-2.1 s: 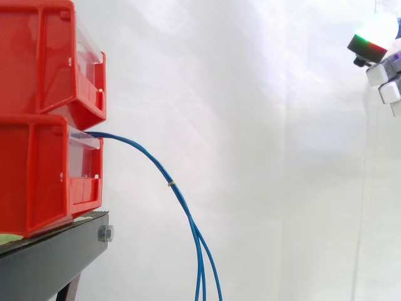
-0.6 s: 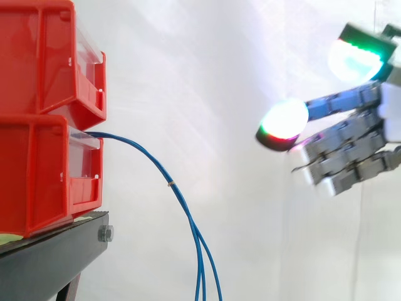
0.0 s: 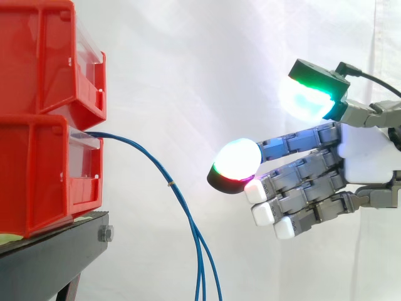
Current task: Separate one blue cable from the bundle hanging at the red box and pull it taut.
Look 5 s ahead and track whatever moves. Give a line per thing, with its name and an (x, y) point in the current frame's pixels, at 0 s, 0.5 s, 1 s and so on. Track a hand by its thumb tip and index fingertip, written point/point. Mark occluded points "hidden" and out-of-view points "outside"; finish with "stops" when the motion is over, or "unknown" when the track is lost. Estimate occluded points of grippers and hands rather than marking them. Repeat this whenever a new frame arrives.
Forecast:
blue cable: (177, 190) (177, 190) (177, 190) (177, 190) (177, 190) (177, 190) (177, 190) (177, 190) (179, 189) (183, 188) (192, 180)
blue cable: (175, 187) (175, 187) (175, 187) (175, 187) (175, 187) (175, 187) (175, 187) (175, 187) (176, 187) (180, 185) (189, 177)
blue cable with yellow tape: (173, 187) (173, 187) (173, 187) (173, 187) (173, 187) (173, 187) (173, 187) (173, 187) (175, 187) (179, 185) (186, 177)
five-fingered robot hand: (289, 94)/(226, 167) (256, 148)/(197, 228) (225, 177)/(158, 260) (220, 174)/(152, 252) (221, 164)/(156, 237) (220, 161)/(157, 229) (214, 164)/(152, 231) (204, 157)/(144, 225) (192, 149)/(138, 211) (190, 148)/(141, 204) (190, 136)/(145, 189)

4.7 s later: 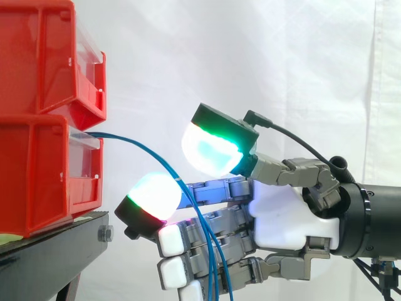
blue cable: (184, 187) (197, 175) (207, 167) (208, 169) (206, 173) (208, 171) (208, 173) (207, 175) (205, 173) (203, 175) (200, 178)
blue cable: (182, 184) (193, 173) (202, 164) (204, 166) (202, 171) (205, 170) (205, 172) (206, 174) (207, 174) (205, 176) (203, 180)
blue cable with yellow tape: (180, 184) (190, 172) (198, 163) (199, 165) (199, 171) (203, 171) (203, 173) (205, 175) (206, 175) stops
five-fingered robot hand: (190, 142)/(142, 201) (189, 132)/(147, 181) (190, 125)/(150, 166) (195, 128)/(154, 169) (199, 134)/(157, 178) (197, 133)/(158, 180) (192, 132)/(160, 183) (192, 147)/(162, 184) (207, 153)/(170, 187) (198, 143)/(168, 188) (188, 131)/(164, 191)

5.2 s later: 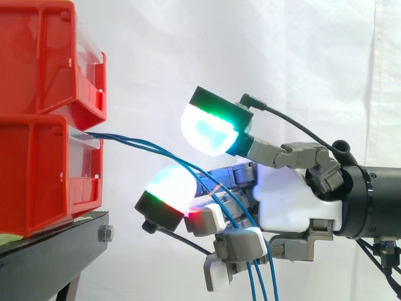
blue cable: (200, 179) (203, 178) (206, 178) (209, 176) (210, 173) (216, 170) (221, 168) (224, 168) (228, 168) (230, 166) (234, 163)
blue cable: (204, 182) (207, 180) (209, 178) (212, 176) (214, 174) (219, 172) (224, 169) (227, 169) (231, 169) (232, 167) (231, 162)
blue cable with yellow tape: (207, 175) (209, 177) (210, 178) (212, 179) (213, 178) (218, 173) (221, 172) (224, 170) (228, 169) (231, 166) (225, 172)
five-fingered robot hand: (189, 125)/(163, 193) (199, 134)/(167, 193) (209, 142)/(172, 194) (217, 150)/(176, 193) (217, 157)/(177, 189) (219, 144)/(182, 185) (211, 131)/(188, 182) (217, 144)/(192, 183) (223, 133)/(200, 185) (217, 140)/(204, 182) (230, 154)/(209, 179)

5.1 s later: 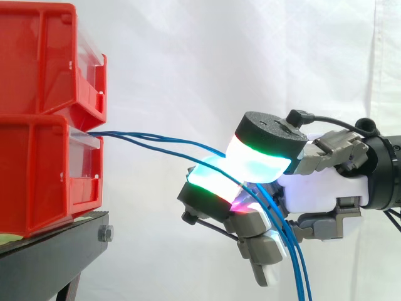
blue cable: (234, 162) (233, 164) (230, 167) (227, 163) (226, 162) (222, 168) (217, 178) (215, 185) (219, 185) (226, 184) (234, 184)
blue cable: (231, 161) (231, 163) (227, 167) (212, 172) (175, 187) (160, 195) (159, 199) stops
blue cable with yellow tape: (224, 173) (222, 175) (219, 178) (207, 183) (167, 198) (147, 205) (141, 207) (136, 209) (136, 209) (135, 209) (131, 210)
five-fingered robot hand: (234, 157)/(210, 179) (208, 127)/(209, 183) (214, 147)/(207, 185) (225, 153)/(207, 184) (210, 132)/(208, 184) (207, 136)/(207, 191) (210, 159)/(204, 202) (214, 172)/(203, 209) (215, 171)/(206, 205) (218, 168)/(211, 202) (223, 165)/(216, 202)

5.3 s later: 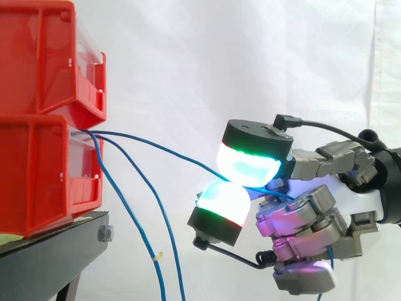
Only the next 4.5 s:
five-fingered robot hand: (226, 164)/(219, 203) (228, 160)/(221, 200) (229, 156)/(222, 198) stops

